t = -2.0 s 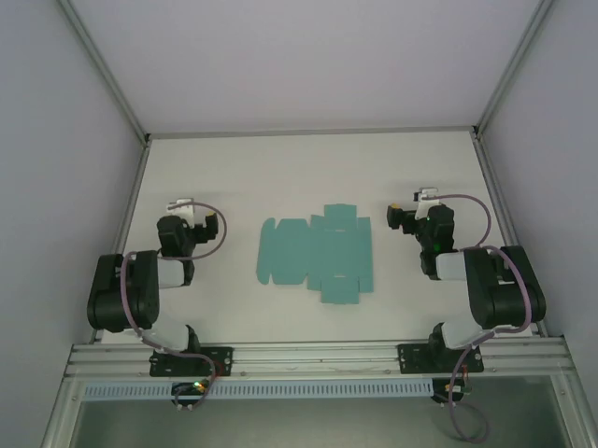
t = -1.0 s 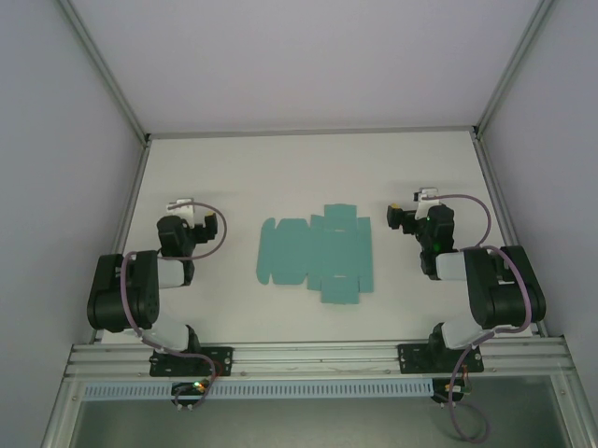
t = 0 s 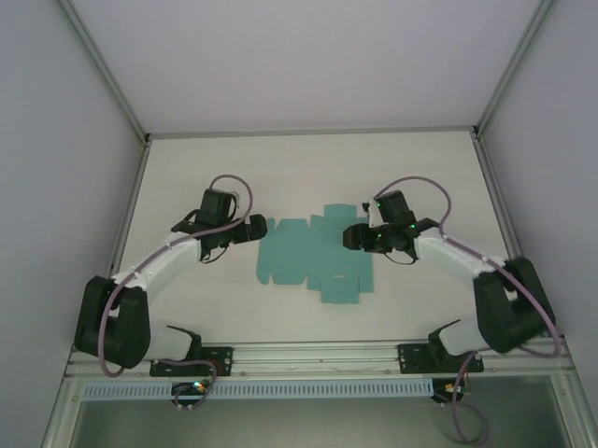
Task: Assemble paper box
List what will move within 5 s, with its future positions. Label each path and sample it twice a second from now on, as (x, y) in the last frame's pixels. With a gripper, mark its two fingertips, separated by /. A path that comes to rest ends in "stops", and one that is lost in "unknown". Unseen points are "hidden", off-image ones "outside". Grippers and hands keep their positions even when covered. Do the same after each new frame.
teal paper box blank: (318, 253) (314, 246) (311, 244) (312, 238) (303, 217) (299, 185) (309, 184) (308, 185) (311, 194) (311, 230) (310, 241)
robot's left gripper: (213, 232)/(246, 226) (226, 248)/(256, 241) (235, 246)/(261, 236) (262, 223)/(280, 214) (268, 216)/(268, 216) (249, 180)/(249, 180) (254, 177)/(254, 177) (252, 179)/(253, 179) (250, 185)/(251, 185) (194, 238)/(223, 222) (217, 219)/(243, 204)
robot's right gripper: (344, 238)/(358, 239) (343, 248)/(353, 250) (343, 246)/(351, 248) (342, 245)/(350, 247) (345, 243)/(362, 245) (361, 220)/(376, 217) (354, 211)/(362, 206) (358, 197)/(361, 195) (361, 199)/(361, 199) (349, 215)/(349, 215) (321, 208)/(321, 208)

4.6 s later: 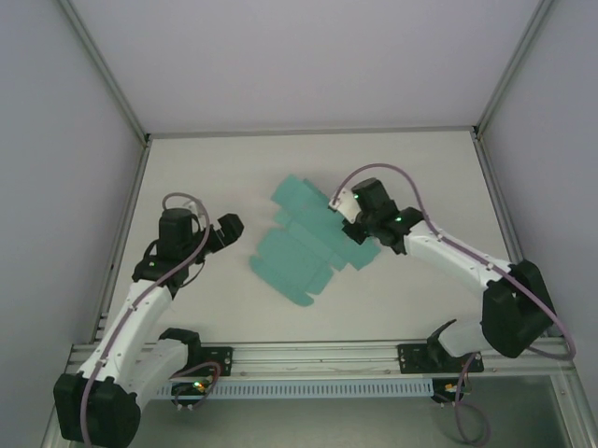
robot's left gripper: (194, 239)/(222, 223) (226, 209)/(252, 195) (256, 206)/(273, 199) (268, 207)/(279, 201) (279, 203)/(280, 202) (275, 200)/(276, 199) (231, 217)/(258, 202) (193, 258)/(220, 239) (228, 237)/(254, 225) (260, 226)/(273, 221) (260, 223)/(274, 218)
robot's right gripper: (346, 214)/(346, 214) (316, 210)/(316, 210) (314, 206)/(314, 206) (316, 206)/(316, 206) (322, 212)/(322, 209) (335, 209)/(335, 209) (335, 207)/(335, 207) (337, 210)/(337, 210) (342, 209)/(342, 209) stops

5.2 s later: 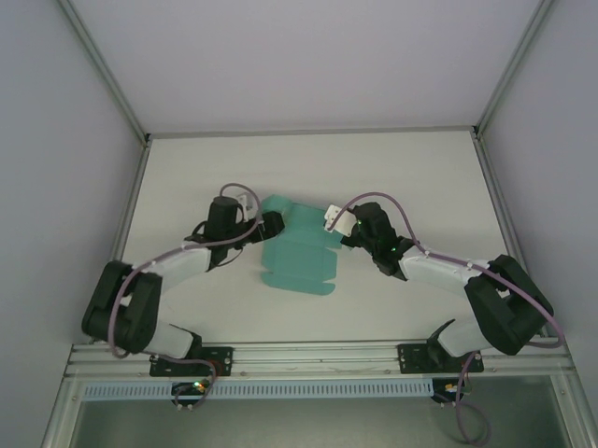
teal paper box blank: (303, 244) (303, 246) (303, 248) (307, 252) (310, 252) (312, 250) (312, 251) (309, 253) (305, 253) (301, 253) (299, 254)
robot's left gripper: (242, 228)/(268, 218) (181, 235)/(206, 216) (236, 211)/(253, 208) (255, 222)/(272, 225) (252, 225)/(270, 230) (246, 239)/(265, 244) (247, 231)/(268, 237) (261, 231)/(281, 239) (262, 217)/(278, 222) (268, 218)/(269, 218) (269, 216)/(272, 216)
robot's right gripper: (342, 211)/(342, 211) (342, 213)/(342, 213) (341, 213)/(341, 213) (341, 214)/(341, 214) (341, 209)/(341, 209) (340, 210)/(340, 210) (342, 216)/(342, 216) (338, 218)/(338, 218) (337, 221)/(337, 221) stops

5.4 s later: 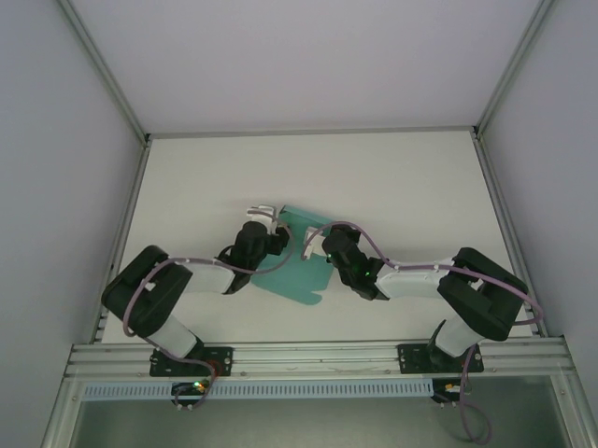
robot's left gripper: (249, 221)/(268, 222) (242, 220)/(259, 221) (261, 224)/(275, 227) (268, 221)/(276, 223) (252, 219)/(268, 222) (211, 216)/(237, 211) (249, 229)/(265, 229) (268, 225)/(280, 228) (266, 220)/(268, 220) (266, 211)/(267, 212) (263, 218)/(268, 218)

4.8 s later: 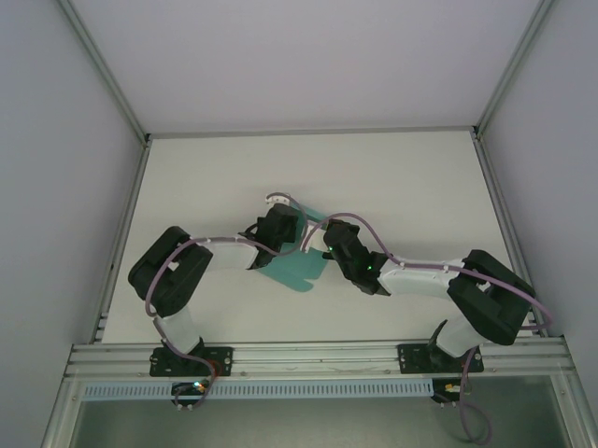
teal paper box blank: (293, 246) (293, 251) (292, 250) (290, 249) (292, 251) (296, 256) (299, 260) (299, 260) (301, 260) (299, 246) (301, 244)
robot's left gripper: (265, 214)/(266, 214) (257, 225)/(271, 227) (253, 215)/(268, 217) (263, 212)/(271, 213) (271, 211)/(272, 211) (273, 216)/(274, 216) (280, 219)/(281, 220) (275, 221)/(282, 223) (274, 221)/(275, 221) (264, 212)/(265, 212) (268, 209)/(269, 209)
robot's right gripper: (329, 221)/(329, 221) (329, 222)/(329, 222) (330, 223)/(330, 223) (328, 224)/(328, 224) (328, 226)/(329, 222) (323, 202)/(341, 183) (301, 207)/(316, 194) (295, 214)/(308, 203) (296, 214)/(311, 202) (338, 225)/(362, 208) (330, 222)/(340, 213)

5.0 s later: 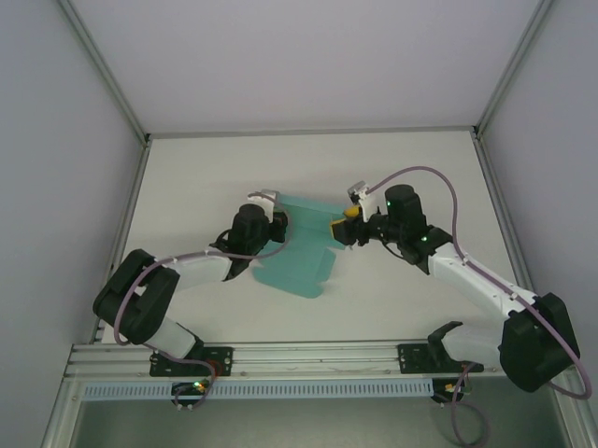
robot's left gripper: (268, 209)/(269, 209) (268, 205)/(269, 205) (265, 204)/(266, 204) (263, 197)/(264, 196) (253, 205)/(267, 206) (247, 202)/(269, 204) (243, 206)/(263, 208) (260, 210)/(260, 210) (257, 212)/(257, 213) stops
robot's right gripper: (329, 222)/(339, 213) (328, 223)/(339, 214) (335, 217)/(335, 217) (335, 214)/(335, 214) (333, 221)/(333, 221) (330, 222)/(330, 222) (330, 222)/(330, 222) (329, 224)/(329, 224) (331, 220)/(358, 200) (333, 212)/(362, 197) (316, 212)/(343, 198)

